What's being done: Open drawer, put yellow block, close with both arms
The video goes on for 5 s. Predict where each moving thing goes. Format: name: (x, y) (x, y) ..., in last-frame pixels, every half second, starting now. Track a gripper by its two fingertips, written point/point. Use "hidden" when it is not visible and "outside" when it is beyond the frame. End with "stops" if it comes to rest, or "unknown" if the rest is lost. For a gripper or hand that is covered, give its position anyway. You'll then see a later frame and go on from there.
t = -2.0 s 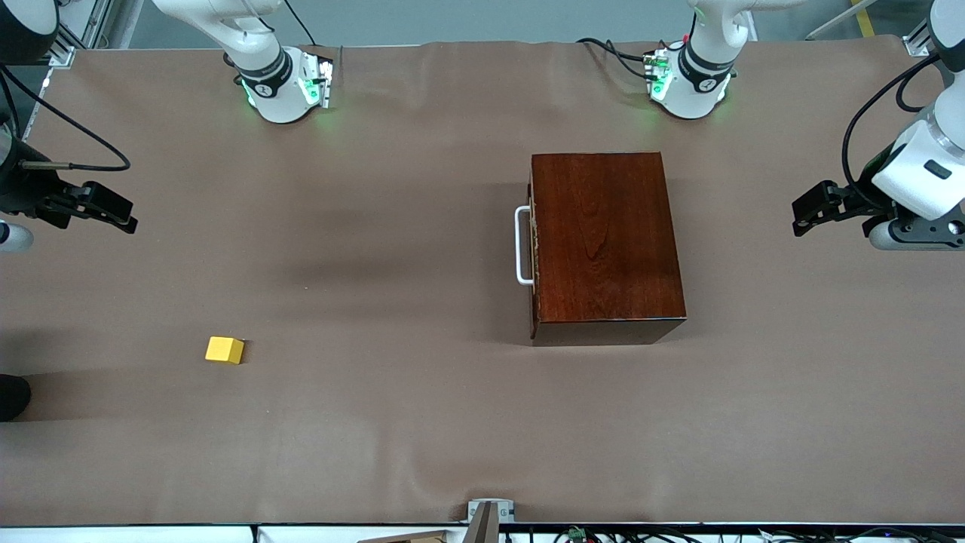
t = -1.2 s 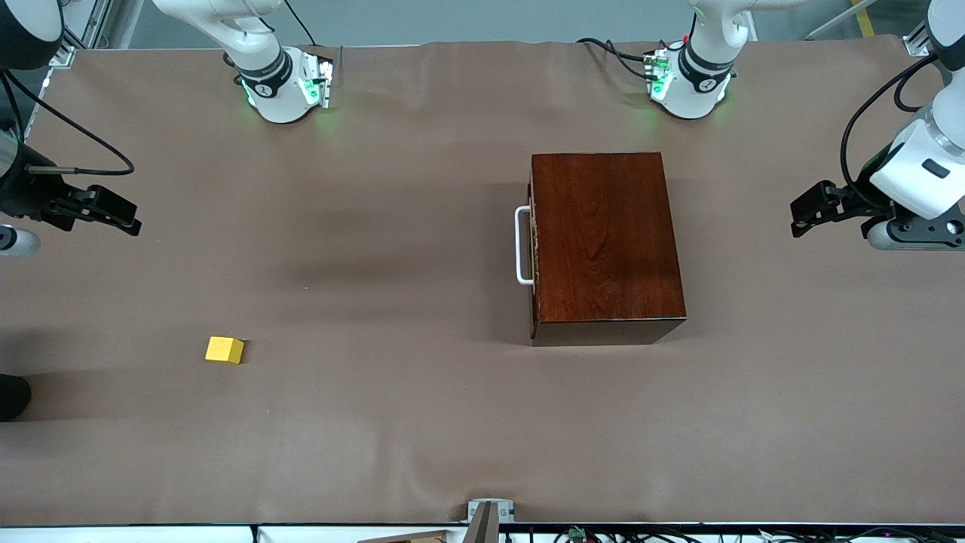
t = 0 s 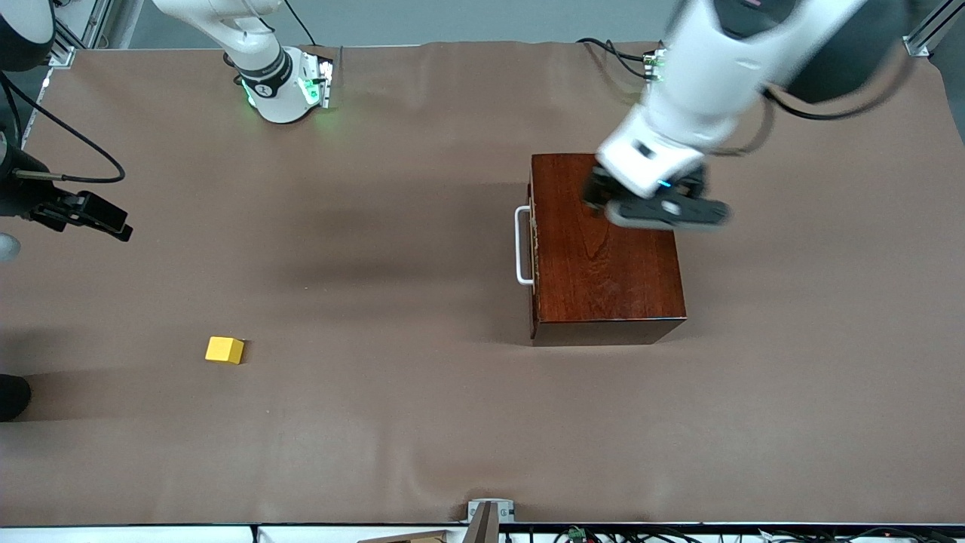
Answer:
robot's left gripper: (595, 214)/(655, 218) (485, 176)/(541, 185) (468, 196)/(519, 205) (461, 222)/(507, 231) (466, 233)/(510, 242) (481, 235)/(523, 241) stops
robot's right gripper: (68, 226)/(127, 235) (76, 226)/(135, 234) (93, 230)/(151, 238) (85, 234)/(143, 243) (85, 235)/(142, 244) (87, 236)/(145, 245) (165, 282)/(218, 287) (151, 288)/(203, 295) (149, 300)/(199, 308) (146, 322)/(192, 332) (160, 339)/(203, 349)

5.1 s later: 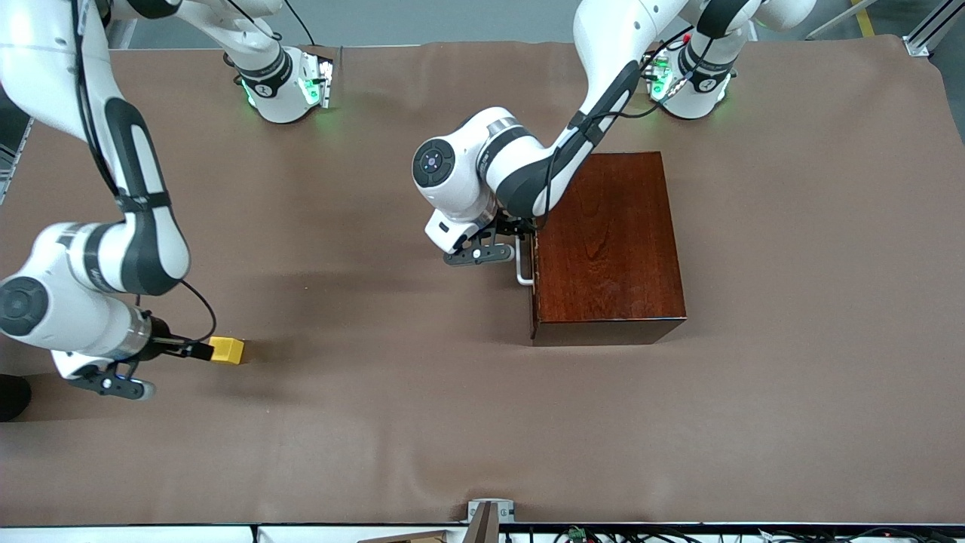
yellow block: (225, 350) (225, 350) (225, 350) (225, 350) (225, 350) (225, 350) (222, 352) (215, 358) (205, 358) (217, 349) (274, 341)
wooden drawer with white handle: (594, 249) (589, 249) (579, 249) (568, 249) (553, 249) (549, 249) (541, 249) (528, 250) stops
robot's left gripper: (481, 240)/(521, 236) (472, 243)/(513, 239) (455, 244)/(496, 242) (449, 245)/(491, 243) (430, 246)/(472, 246) (429, 247)/(471, 246) (413, 245)/(455, 247) (383, 237)/(427, 243) (410, 238)/(459, 239) (569, 217)/(630, 206) (722, 230)/(783, 216)
robot's right gripper: (165, 344)/(207, 354) (188, 353)/(229, 357) (199, 350)/(238, 353) (204, 352)/(243, 355) (206, 352)/(242, 355) (208, 351)/(241, 353) (212, 351)/(238, 353) (208, 356)/(232, 355) (189, 363)/(214, 358) (200, 355)/(229, 345) (263, 354)/(284, 331)

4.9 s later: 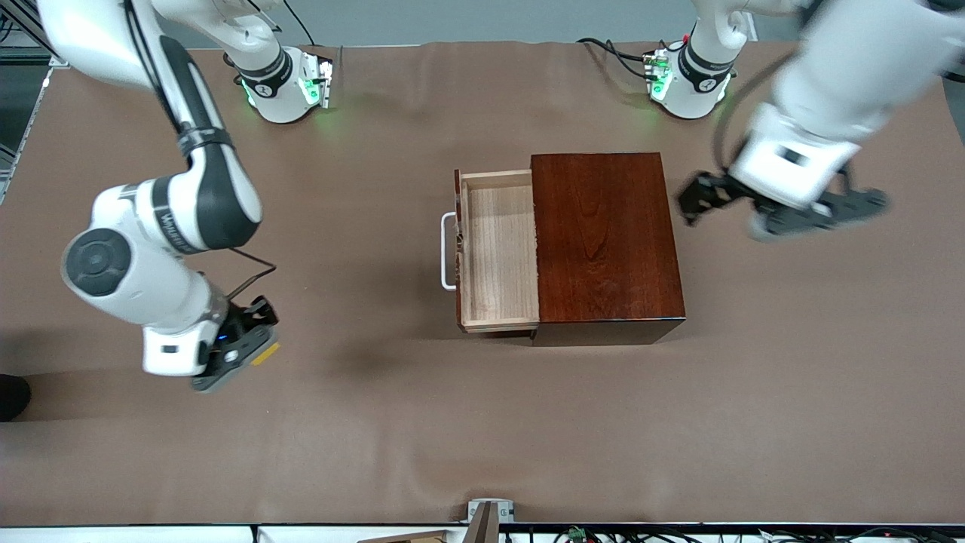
yellow block: (259, 345) (325, 324) (383, 302) (435, 281) (486, 259) (498, 257) stops
robot's left gripper: (691, 222)/(754, 210) (759, 235)/(818, 222) (779, 236)/(841, 236) (781, 235)/(844, 238) (781, 236)/(844, 238) (780, 236)/(844, 238) (780, 236)/(843, 238) (769, 234)/(832, 237) (752, 232)/(820, 237) (678, 214)/(740, 228) (564, 177)/(614, 202)
robot's right gripper: (246, 356)/(270, 336) (312, 342)/(326, 315) (405, 302)/(408, 274) (478, 264)/(473, 239) (493, 273)/(489, 250) (502, 271)/(499, 246) (503, 280)/(499, 240) (478, 284)/(482, 241) (367, 312)/(398, 270) (189, 327)/(242, 294) (82, 286)/(148, 266)

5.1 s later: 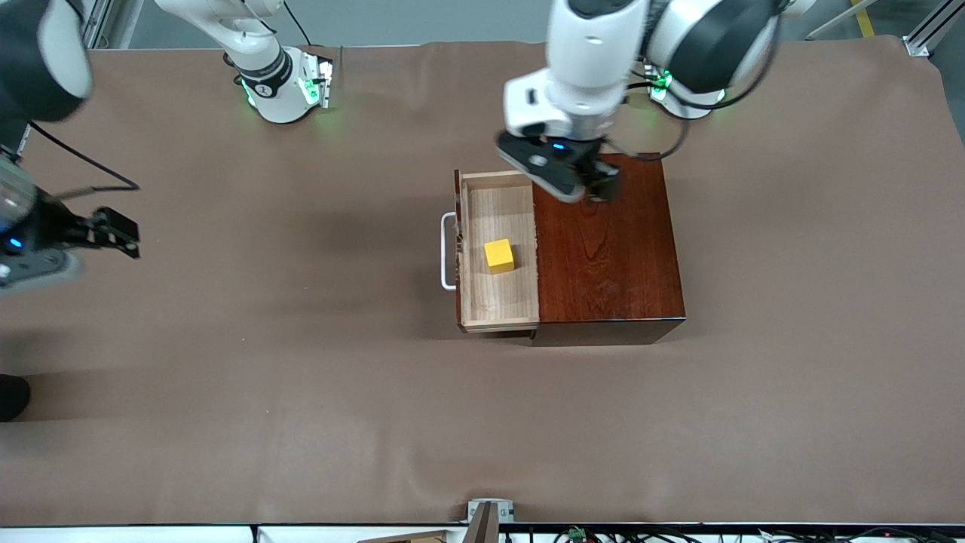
yellow block: (499, 255) (499, 255) (499, 255) (500, 255) (501, 255) (503, 255) (523, 255) (538, 255) hidden hidden hidden
wooden drawer with white handle: (522, 250) (522, 250) (522, 250) (523, 250) (524, 250) (526, 250) (551, 250) (572, 249) (588, 249) stops
robot's left gripper: (544, 171)/(589, 202) (457, 177)/(474, 222) (438, 206)/(443, 250) (435, 226)/(437, 267) (446, 232)/(448, 272) (453, 229)/(454, 268) (478, 228)/(481, 269) (500, 231)/(503, 272) (520, 232)/(524, 273) (527, 234)/(531, 275) (495, 236)/(507, 274)
robot's right gripper: (69, 271)/(135, 254) (58, 217)/(120, 214) (48, 201)/(110, 201) (51, 202)/(113, 200) (38, 201)/(101, 201) (43, 200)/(104, 202) (51, 200)/(112, 203) (53, 196)/(114, 200) stops

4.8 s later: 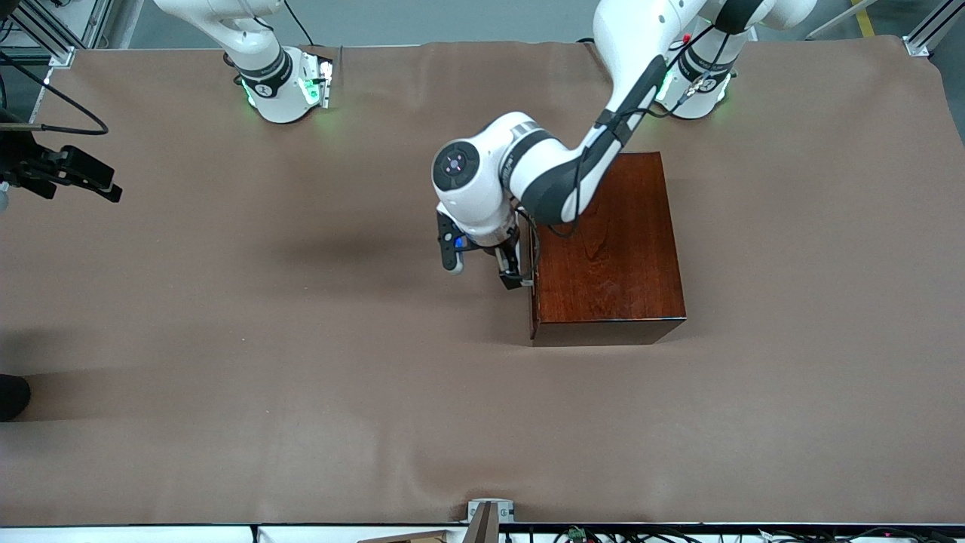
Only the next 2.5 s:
robot's left gripper: (508, 240)/(516, 280) (497, 229)/(516, 268) (638, 259)/(691, 294) (757, 253)/(826, 277) (775, 235)/(841, 240) (791, 222)/(855, 224)

